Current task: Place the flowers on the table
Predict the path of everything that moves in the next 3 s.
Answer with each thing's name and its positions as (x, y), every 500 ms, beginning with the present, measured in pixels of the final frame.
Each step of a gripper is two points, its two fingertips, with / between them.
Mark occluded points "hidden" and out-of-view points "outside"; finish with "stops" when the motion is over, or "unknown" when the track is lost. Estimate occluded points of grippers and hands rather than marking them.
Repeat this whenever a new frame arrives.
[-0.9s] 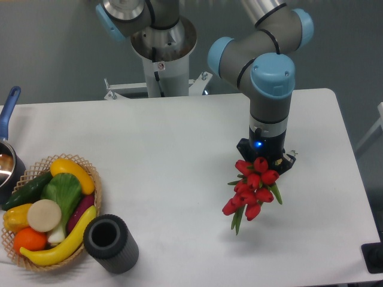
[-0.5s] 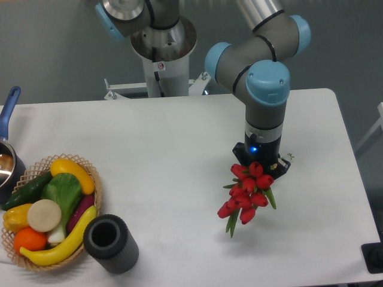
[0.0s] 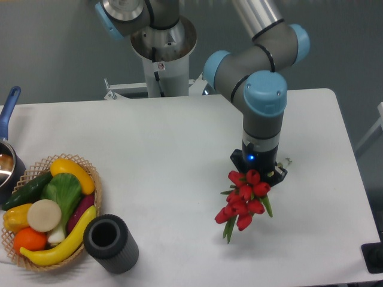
bouquet of red tulips: (248, 197) (245, 210) (242, 217) (245, 226) (251, 231) (258, 236) (262, 239)
gripper: (260, 185)/(254, 182) (253, 202)/(246, 199) (250, 208)/(240, 203) (253, 210)/(234, 200) (260, 210)/(229, 194) (278, 197)/(246, 184) (306, 190)/(274, 178)

